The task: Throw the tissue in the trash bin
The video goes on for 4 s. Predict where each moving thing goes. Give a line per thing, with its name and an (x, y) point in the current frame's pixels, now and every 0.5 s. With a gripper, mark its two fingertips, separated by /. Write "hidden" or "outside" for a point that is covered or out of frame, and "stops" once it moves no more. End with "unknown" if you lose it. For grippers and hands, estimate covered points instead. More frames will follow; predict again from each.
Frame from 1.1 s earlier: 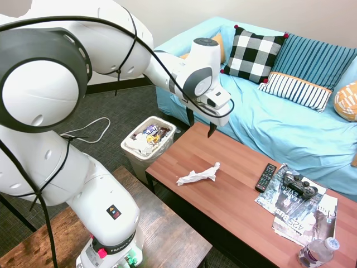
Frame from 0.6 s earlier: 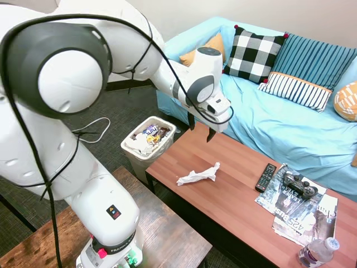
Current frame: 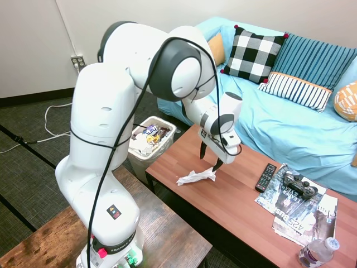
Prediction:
crumpled white tissue: (199, 175) (199, 175) (199, 175) (199, 175) (194, 164) (186, 148) (178, 132) (161, 128) (152, 131)
gripper: (213, 169)/(203, 157) (209, 177)/(200, 165) (210, 180)/(202, 169) (211, 177)/(207, 171) (209, 173)/(209, 172) (210, 151)/(210, 151) (183, 122)/(183, 122) (163, 117)/(163, 117) (155, 121)/(155, 121)

